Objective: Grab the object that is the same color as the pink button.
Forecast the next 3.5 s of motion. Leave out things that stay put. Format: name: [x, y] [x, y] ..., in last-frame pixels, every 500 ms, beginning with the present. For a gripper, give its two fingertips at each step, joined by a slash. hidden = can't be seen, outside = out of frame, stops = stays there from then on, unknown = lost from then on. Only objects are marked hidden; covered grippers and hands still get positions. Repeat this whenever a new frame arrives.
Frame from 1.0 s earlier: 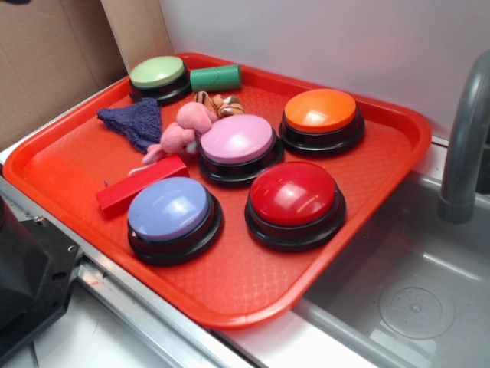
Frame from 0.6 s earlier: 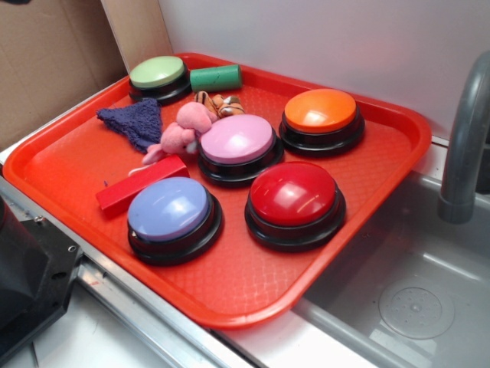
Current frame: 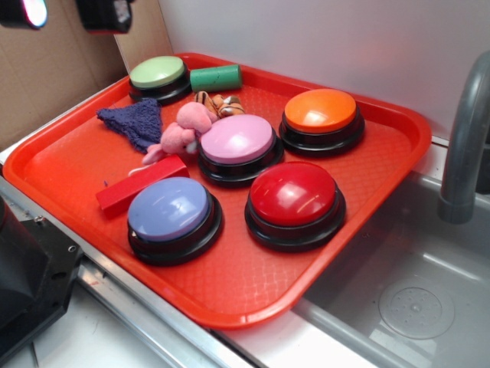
pink plush bunny: [182, 133] [182, 133] [182, 133] [182, 136] [181, 137] [177, 140] [163, 137] [131, 103]
robot's right gripper: [39, 36]/[107, 38] [90, 71]/[156, 63] [124, 102]/[183, 90] [151, 124]/[207, 111] [166, 139]/[221, 127] [177, 141]/[211, 133] [168, 128]/[195, 121] [139, 90]/[169, 90]

